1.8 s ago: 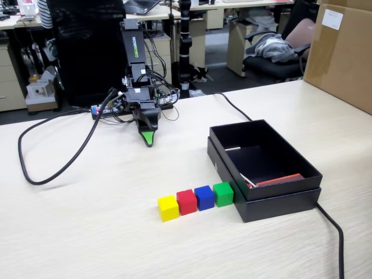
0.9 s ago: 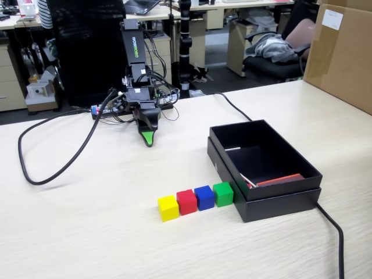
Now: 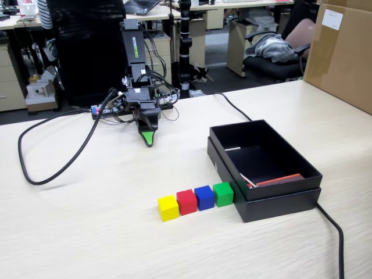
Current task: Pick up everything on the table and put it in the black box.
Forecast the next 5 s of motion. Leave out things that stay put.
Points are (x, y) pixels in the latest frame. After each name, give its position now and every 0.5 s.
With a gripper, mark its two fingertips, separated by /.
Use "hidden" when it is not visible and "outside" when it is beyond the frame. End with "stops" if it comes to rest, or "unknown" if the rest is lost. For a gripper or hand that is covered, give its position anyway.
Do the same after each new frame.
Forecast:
yellow cube: (169, 208) (169, 208) (169, 208) (169, 208) (169, 208) (169, 208) (165, 190) (161, 171) (228, 152) (257, 150) (259, 153)
black robot gripper: (149, 146)/(155, 129) (149, 146)/(155, 129) (149, 146)/(155, 129) (149, 144)/(155, 135) (146, 153)/(151, 151) (157, 196)/(162, 205) (157, 185)/(161, 194) (157, 174)/(159, 183) (223, 152)/(231, 157) (248, 147)/(268, 146) (205, 151)/(221, 152)

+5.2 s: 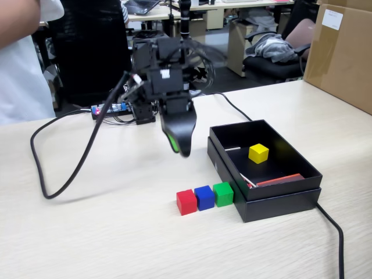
red cube: (187, 202) (187, 202) (202, 163) (217, 123) (242, 148) (248, 159) stops
blue cube: (204, 198) (204, 198) (204, 198) (204, 198) (204, 198) (204, 198) (204, 198) (204, 198) (205, 187) (212, 134) (249, 119)
black robot gripper: (177, 152)/(186, 156) (183, 197)/(192, 209) (197, 163)/(208, 170) (212, 129)/(225, 131) (237, 149)/(250, 156) (242, 152)/(265, 157) (216, 164)/(236, 173) (191, 181)/(204, 194) (198, 189)/(208, 198) (203, 140)/(214, 144) (240, 126)/(253, 127)

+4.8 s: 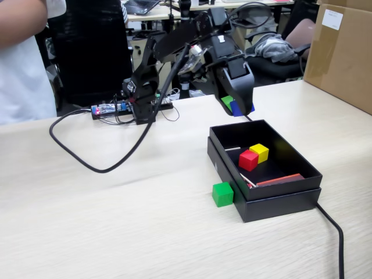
blue cube: (242, 106) (259, 139) stops
green cube: (223, 194) (223, 194) (223, 194) (223, 194) (223, 194) (223, 170) (234, 130) (253, 132) (253, 149) stops
black robot gripper: (233, 115)/(246, 115) (251, 142)/(264, 145) (228, 136)/(240, 139) (209, 141)/(221, 145) (211, 183)/(226, 194) (215, 173)/(228, 180) (226, 136)/(239, 140) (246, 136)/(259, 141) (245, 150)/(260, 156) (209, 136)/(224, 136) (161, 120)/(164, 111)

